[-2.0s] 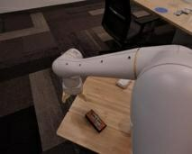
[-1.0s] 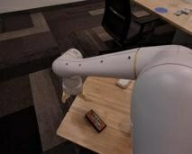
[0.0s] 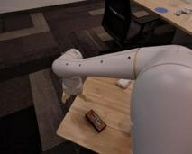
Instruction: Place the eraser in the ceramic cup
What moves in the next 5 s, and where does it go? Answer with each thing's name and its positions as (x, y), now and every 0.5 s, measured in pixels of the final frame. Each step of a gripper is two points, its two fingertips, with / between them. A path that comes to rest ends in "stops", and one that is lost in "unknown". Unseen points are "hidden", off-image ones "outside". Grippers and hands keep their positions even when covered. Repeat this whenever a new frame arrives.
robot gripper: (64, 103)/(86, 101) (67, 103)/(84, 102) (63, 102)/(87, 100) (60, 102)/(89, 99) (60, 102)/(89, 99) (65, 106)/(93, 97) (70, 110)/(94, 92) (73, 113)/(94, 90) (74, 113)/(94, 91) (77, 115)/(98, 95) (80, 117)/(100, 99)

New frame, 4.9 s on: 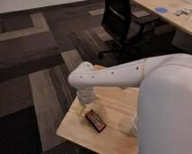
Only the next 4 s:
red and black eraser: (96, 121) (96, 121) (96, 121) (96, 121) (97, 119) (100, 111) (112, 111) (125, 114) (138, 117)
robot gripper: (80, 116)/(100, 99) (81, 120)/(101, 103) (82, 123)/(102, 107) (81, 124)/(101, 112) (86, 118)/(97, 110) (90, 108)/(98, 101) (101, 107)/(109, 100) (114, 108)/(123, 102) (127, 109)/(136, 104)

